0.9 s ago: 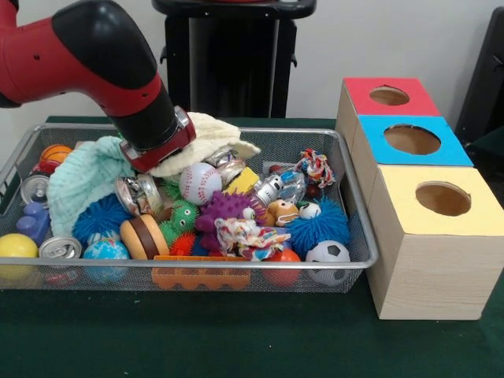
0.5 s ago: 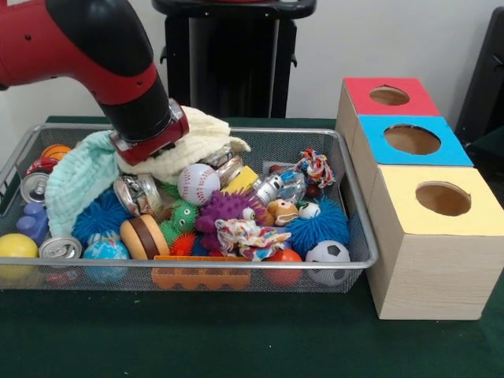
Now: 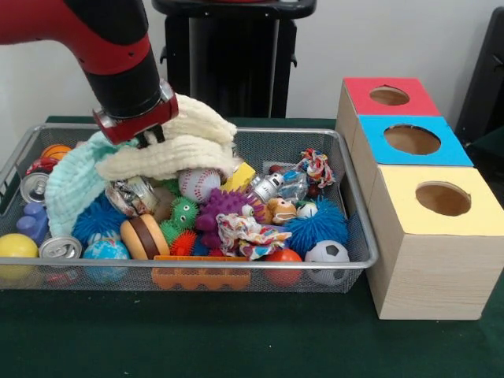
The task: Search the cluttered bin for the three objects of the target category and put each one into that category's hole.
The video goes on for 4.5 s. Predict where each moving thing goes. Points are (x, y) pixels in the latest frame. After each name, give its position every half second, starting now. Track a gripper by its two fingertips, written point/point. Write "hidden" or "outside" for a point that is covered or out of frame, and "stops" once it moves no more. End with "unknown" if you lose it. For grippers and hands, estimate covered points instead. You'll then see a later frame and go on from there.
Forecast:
cream cloth: (175, 142) (156, 145) (151, 142) (134, 151) (99, 164) (87, 164) (93, 168) (104, 181) stops
mint green cloth: (83, 175) (83, 175) (82, 175) (79, 178) hidden (94, 169) (96, 169) hidden hidden hidden
crushed gold can: (228, 159) (251, 160) (239, 158) stops
gripper: (157, 159)/(157, 159) (140, 140)/(140, 140) (132, 132)/(132, 132) (108, 143)/(108, 143) (72, 157)/(71, 157) (55, 156)/(55, 156) (80, 157)/(54, 163) (99, 152)/(68, 159) (119, 145)/(90, 153) (163, 156)/(137, 164)

